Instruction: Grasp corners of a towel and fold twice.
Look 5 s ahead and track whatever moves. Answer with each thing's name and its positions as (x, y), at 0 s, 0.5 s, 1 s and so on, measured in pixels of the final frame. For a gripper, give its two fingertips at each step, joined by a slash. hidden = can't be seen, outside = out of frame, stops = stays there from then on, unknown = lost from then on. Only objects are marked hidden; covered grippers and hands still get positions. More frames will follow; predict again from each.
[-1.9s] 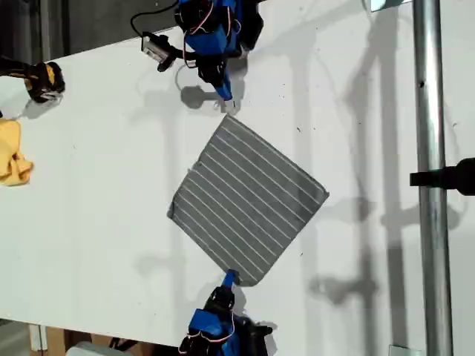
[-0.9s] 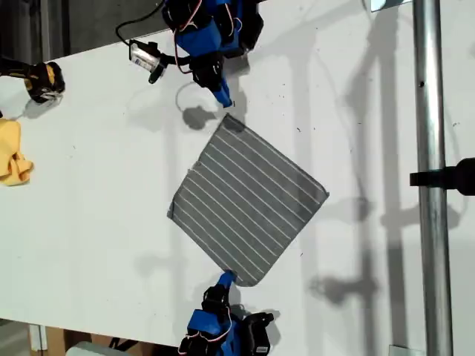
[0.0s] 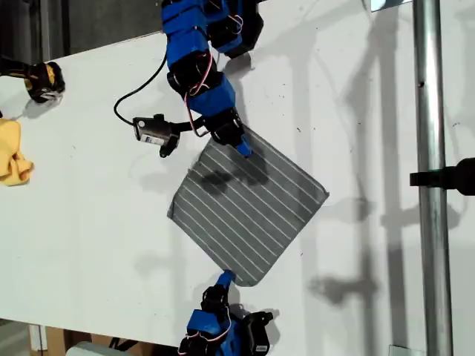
grey striped towel: (246, 200) (246, 200) (246, 200) (246, 200) (246, 200) (246, 196) (246, 191) stops
robot's right gripper: (243, 151)/(243, 151) (260, 166)/(260, 166) (285, 181)/(285, 181) (307, 188)/(307, 188) (316, 192)/(316, 192) (316, 176)/(316, 176) (310, 151)/(310, 151) (310, 155)/(318, 164) (306, 153)/(320, 170) (304, 146)/(321, 165) (309, 146)/(326, 163)

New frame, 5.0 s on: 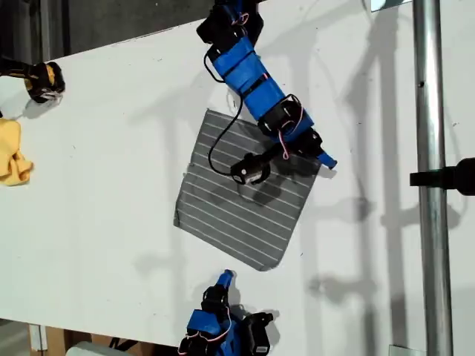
robot's left gripper: (230, 268)/(230, 268) (230, 268)/(230, 268) (230, 268)/(230, 268) (230, 268)/(230, 268) (232, 268)/(232, 269) (231, 272)/(231, 272) (242, 264)/(242, 264) (249, 265)/(235, 267) (252, 268)/(229, 268) (260, 262)/(239, 264) (262, 264)/(241, 268)
robot's right gripper: (309, 146)/(326, 163) (310, 147)/(325, 163) (306, 148)/(318, 162) (304, 147)/(310, 154) (304, 149)/(305, 149) (307, 156)/(307, 156) stops

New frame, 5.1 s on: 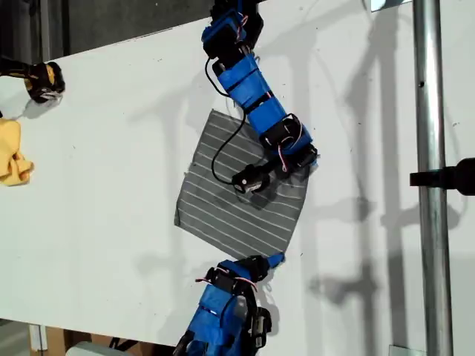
grey striped towel: (245, 190) (245, 190) (240, 186) (244, 187) (242, 185) (236, 183) (227, 179) (212, 177) stops
robot's left gripper: (261, 265)/(241, 269) (257, 266)/(242, 271) (259, 259)/(258, 260) (269, 257)/(269, 257) (252, 262)/(251, 262) (229, 244)/(228, 244) (200, 222)/(199, 222) (179, 216)/(179, 216) (172, 207)/(171, 207) (185, 214)/(184, 214) (198, 223)/(198, 224)
robot's right gripper: (308, 158)/(308, 158) (308, 158)/(308, 158) (308, 158)/(308, 158) (305, 163)/(306, 163) (290, 150)/(291, 150) (266, 145)/(266, 145) (223, 139)/(223, 139) (190, 124)/(190, 124) (181, 109)/(181, 109) (215, 116)/(215, 116) (230, 121)/(230, 121)

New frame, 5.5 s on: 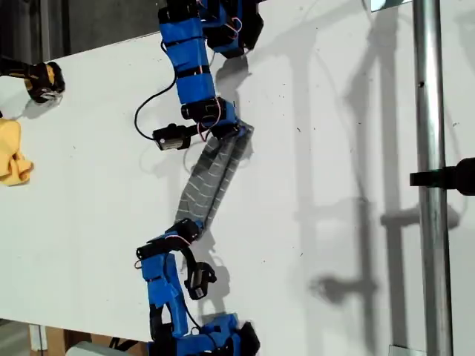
grey striped towel: (213, 177) (213, 178) (212, 179) (212, 179) (212, 179) (212, 179) (212, 179) (212, 181) (209, 179) (211, 150) (209, 154)
robot's left gripper: (201, 224)/(200, 225) (203, 229)/(200, 230) (192, 236)/(181, 245) (189, 260)/(184, 267) (217, 262)/(217, 262) (227, 261)/(227, 261) stops
robot's right gripper: (238, 118)/(238, 118) (241, 114)/(244, 123) (224, 106)/(229, 128) (219, 82)/(213, 99) (231, 82)/(224, 98) (247, 87)/(239, 113) (242, 106)/(237, 134) (235, 118)/(233, 144) (227, 124)/(227, 127) (227, 94)/(227, 94) (216, 112)/(216, 112)

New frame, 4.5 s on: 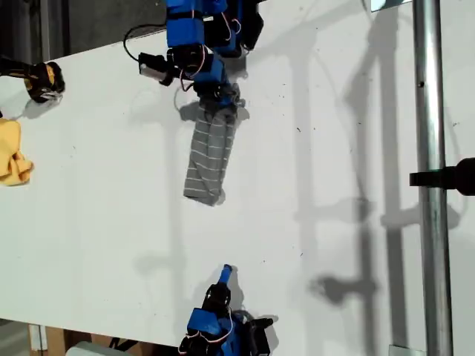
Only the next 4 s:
grey striped towel: (211, 148) (208, 155) (205, 173) (204, 178) (203, 181) stops
robot's right gripper: (228, 92)/(228, 93) (214, 115)/(214, 115) (198, 157)/(197, 157) (210, 182)/(210, 184) (201, 183)/(201, 195) (179, 186)/(177, 197) (178, 132)/(178, 132) (211, 98)/(211, 98) (226, 92)/(225, 96)

